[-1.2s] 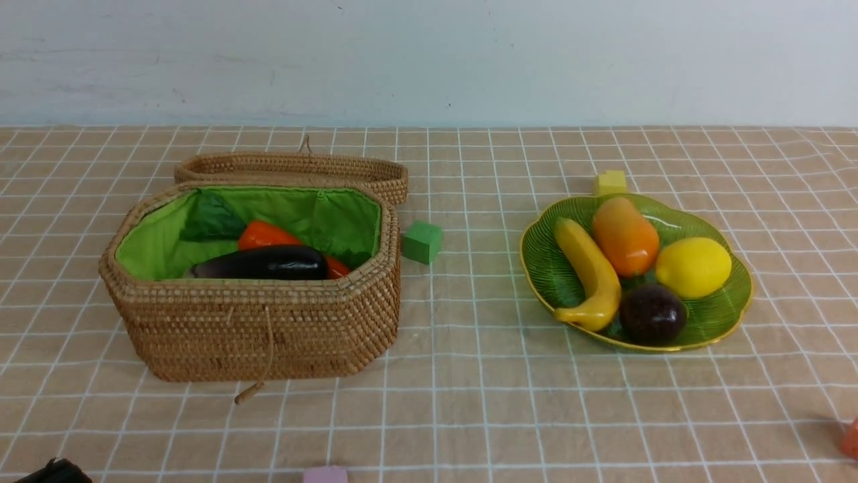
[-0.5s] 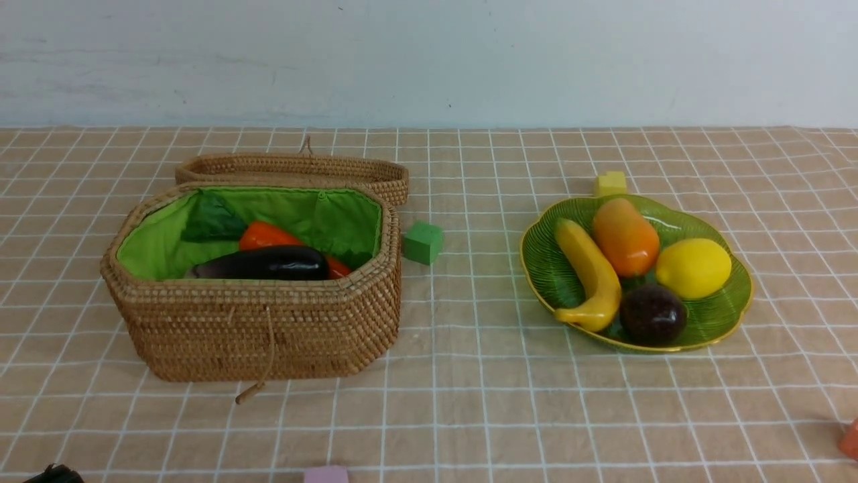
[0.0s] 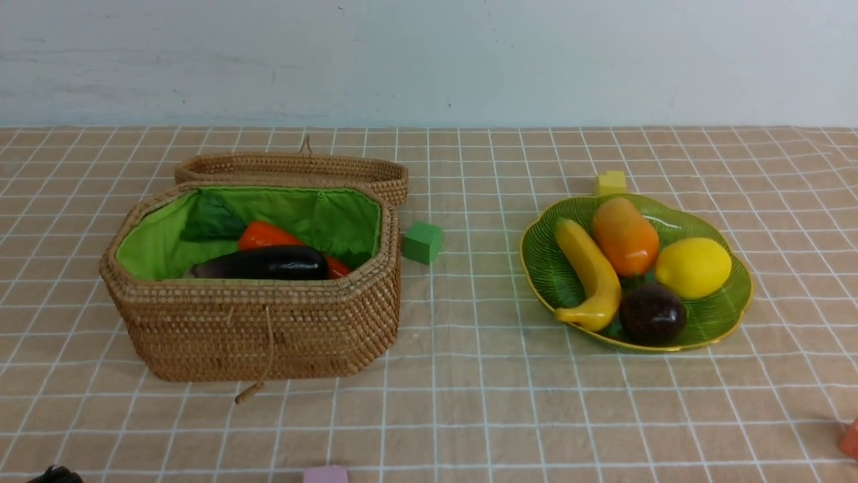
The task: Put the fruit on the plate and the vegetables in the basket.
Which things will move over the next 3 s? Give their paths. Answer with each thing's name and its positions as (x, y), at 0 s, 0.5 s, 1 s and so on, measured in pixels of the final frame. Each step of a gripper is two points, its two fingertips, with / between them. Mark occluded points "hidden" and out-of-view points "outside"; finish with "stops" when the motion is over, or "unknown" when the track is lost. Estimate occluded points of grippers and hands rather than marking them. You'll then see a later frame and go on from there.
robot's left gripper: outside outside (37, 447)/(37, 447) outside outside stops

